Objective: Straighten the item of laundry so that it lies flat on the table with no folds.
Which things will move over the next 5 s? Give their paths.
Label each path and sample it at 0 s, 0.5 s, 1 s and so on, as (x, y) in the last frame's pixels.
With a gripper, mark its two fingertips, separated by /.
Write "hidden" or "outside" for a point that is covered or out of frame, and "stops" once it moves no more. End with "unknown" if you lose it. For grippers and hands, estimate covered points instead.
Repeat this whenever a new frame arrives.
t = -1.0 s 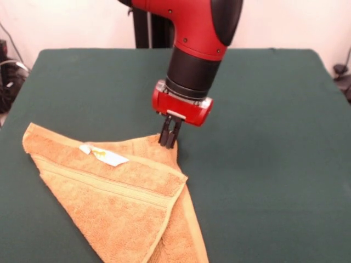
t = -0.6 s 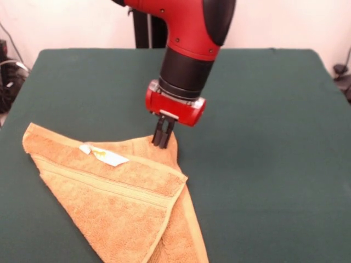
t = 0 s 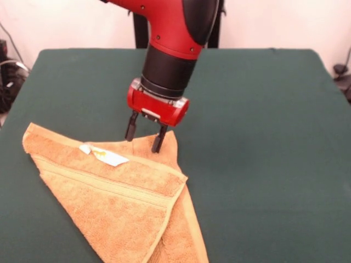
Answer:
gripper: (153, 150)/(134, 141) (160, 148)/(140, 139) (159, 149)/(140, 140) (162, 151)/(142, 142) (170, 152)/(150, 144) (176, 154)/(156, 146) (182, 154)/(162, 146) (184, 152)/(164, 144) (184, 147)/(165, 140) (184, 149)/(165, 141) (180, 148)/(180, 148)

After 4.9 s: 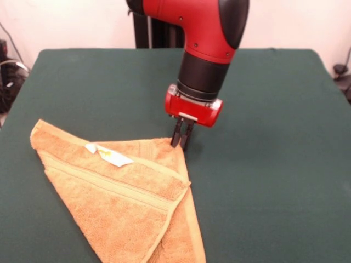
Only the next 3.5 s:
orange towel: (128, 199) (128, 199) (129, 199) (137, 196) (150, 191) (158, 184) (159, 181) (148, 182)
gripper: (184, 149)/(173, 145) (180, 148)/(180, 148) (181, 147)/(181, 147) (191, 146)/(191, 146) (210, 144)/(210, 144) (209, 134)/(209, 134) (205, 120)/(205, 120) (153, 104)/(153, 104)

